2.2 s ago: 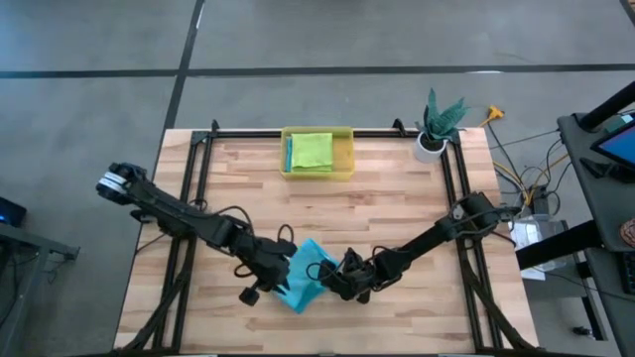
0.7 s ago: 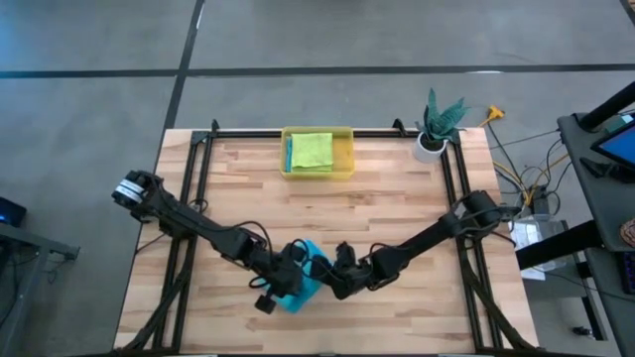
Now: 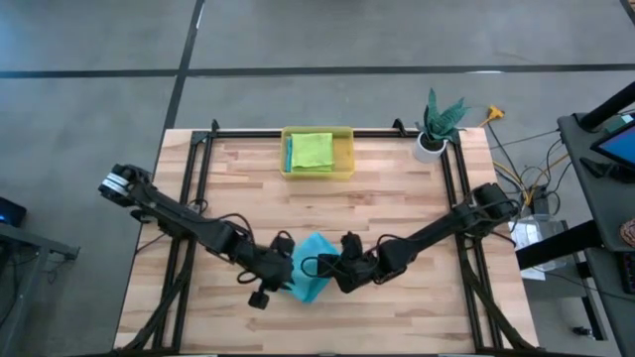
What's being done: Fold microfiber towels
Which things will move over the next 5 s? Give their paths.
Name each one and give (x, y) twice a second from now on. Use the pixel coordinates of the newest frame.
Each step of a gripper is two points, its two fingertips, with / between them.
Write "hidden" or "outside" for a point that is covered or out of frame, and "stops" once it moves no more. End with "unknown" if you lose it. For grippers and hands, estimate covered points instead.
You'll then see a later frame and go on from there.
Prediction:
robot's left gripper: (294, 286)/(293, 290) (288, 273)/(287, 277) (297, 287)/(296, 291) (298, 294)/(297, 297) (301, 291)/(300, 294) (302, 288)/(301, 291) (289, 244)/(289, 248) (267, 216)/(267, 220) (259, 211)/(259, 215) (252, 217)/(252, 221) (249, 216)/(248, 219)
robot's right gripper: (324, 264)/(324, 264) (324, 257)/(324, 257) (326, 252)/(326, 252) (337, 251)/(337, 251) (335, 255)/(345, 253) (345, 249)/(360, 250) (335, 256)/(347, 260) (316, 266)/(328, 266) (310, 291)/(327, 297) (295, 295)/(311, 301) (308, 292)/(325, 299)

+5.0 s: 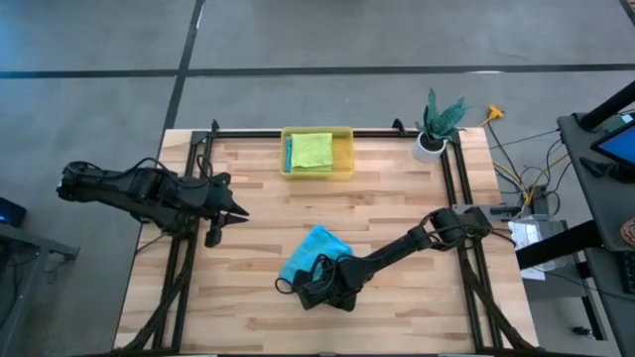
blue microfiber towel: (315, 261) (315, 261) (315, 260) (315, 249) (317, 209) (319, 156) (325, 158) (333, 159) (341, 159) (342, 161) (333, 161)
robot's left gripper: (249, 216)/(248, 219) (246, 215)/(245, 219) (248, 216)/(248, 219) (247, 215)/(247, 219) (246, 188)/(247, 192) (244, 173)/(245, 177) (252, 161)/(253, 165) (253, 145)/(256, 149) (250, 133)/(253, 137) (234, 119)/(238, 122) (231, 114)/(234, 118)
robot's right gripper: (308, 292)/(325, 299) (308, 280)/(323, 286) (307, 278)/(318, 283) (310, 274)/(310, 274) (300, 229)/(300, 229) (314, 158)/(314, 158) (324, 152)/(324, 152) (331, 166)/(332, 166) (342, 146)/(342, 146) (332, 151)/(332, 151) (327, 158)/(328, 158)

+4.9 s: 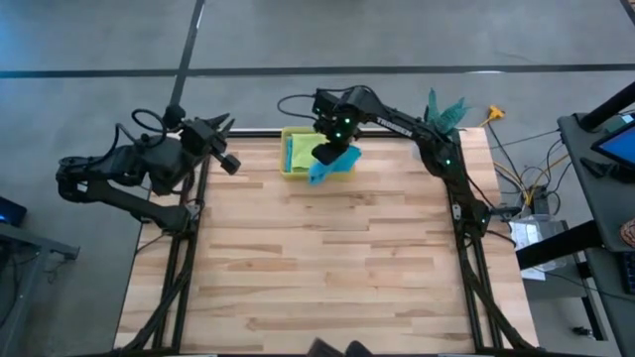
blue microfiber towel: (334, 163) (327, 156) (322, 152) stops
robot's left gripper: (231, 115)/(234, 118) (231, 115)/(235, 118) (231, 115)/(235, 118) (231, 115)/(235, 118) (231, 115)/(234, 119) (267, 127)/(269, 129) (299, 137)/(304, 141) (294, 135)/(303, 140) (294, 136)/(303, 140) (298, 138)/(307, 142) (301, 139)/(306, 142)
robot's right gripper: (330, 162)/(330, 161) (318, 151)/(318, 151) (306, 147)/(306, 147) (294, 141)/(300, 134) (299, 140)/(307, 130) (325, 92)/(335, 84) (347, 104)/(356, 94) (350, 106)/(359, 96) (346, 101)/(356, 93) stops

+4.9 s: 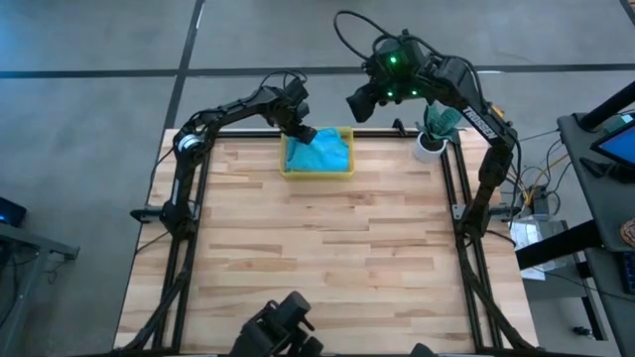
robot's left gripper: (299, 138)/(305, 141) (305, 139)/(305, 139) (298, 130)/(298, 130) (287, 142)/(287, 142) (291, 138)/(292, 139) (288, 138)/(293, 141) (293, 137)/(293, 137) (295, 138)/(295, 138) (300, 138)/(300, 138) stops
robot's right gripper: (348, 101)/(357, 92) (349, 98)/(359, 90) (349, 97)/(359, 89) (349, 98)/(359, 89) (335, 113)/(344, 109) (333, 131)/(343, 131) (330, 130)/(340, 129) (326, 130)/(331, 123) (314, 135)/(314, 127) (312, 141)/(311, 133) (322, 140)/(323, 137)

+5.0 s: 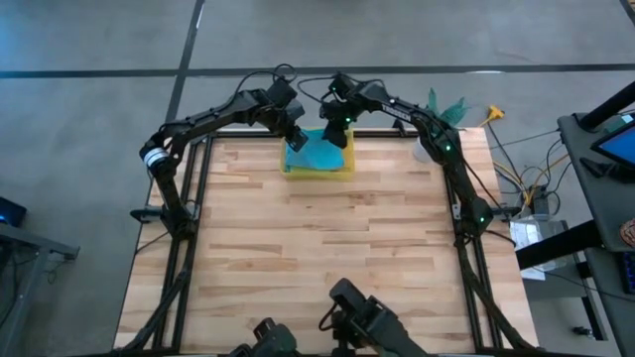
robot's left gripper: (301, 139)/(301, 139) (294, 141)/(294, 141) (285, 138)/(285, 138) (289, 136)/(289, 136) (290, 137)/(290, 137) (291, 133)/(292, 134) (284, 133)/(291, 139) (296, 150)/(301, 156) (292, 148)/(298, 154) (288, 140)/(295, 145) (288, 149)/(295, 154)
robot's right gripper: (322, 140)/(323, 137) (327, 133)/(327, 133) (325, 132)/(325, 132) (326, 124)/(326, 124) (330, 129)/(333, 121) (332, 130)/(338, 126) (322, 139)/(327, 134) (326, 143)/(330, 139) (323, 143)/(328, 138) (330, 126)/(335, 122) (330, 156)/(336, 153)

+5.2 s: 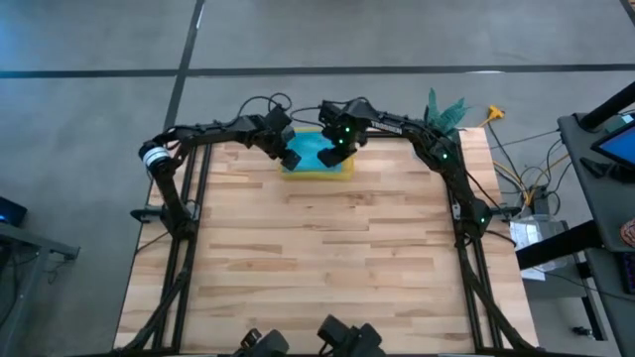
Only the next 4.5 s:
robot's left gripper: (286, 157)/(293, 162) (288, 144)/(294, 149) (273, 132)/(278, 137) (261, 150)/(261, 150) (254, 163)/(254, 163) (261, 199)/(261, 199) (262, 203)/(262, 203) (263, 204)/(263, 204) (269, 192)/(269, 192) (272, 199)/(272, 199)
robot's right gripper: (334, 164)/(340, 161) (330, 146)/(336, 143) (347, 129)/(352, 124) (377, 138)/(381, 136) (409, 166)/(409, 166) (403, 197)/(403, 197) (404, 192)/(404, 192) (402, 192)/(402, 192) (407, 180)/(407, 180) (400, 190)/(400, 190)

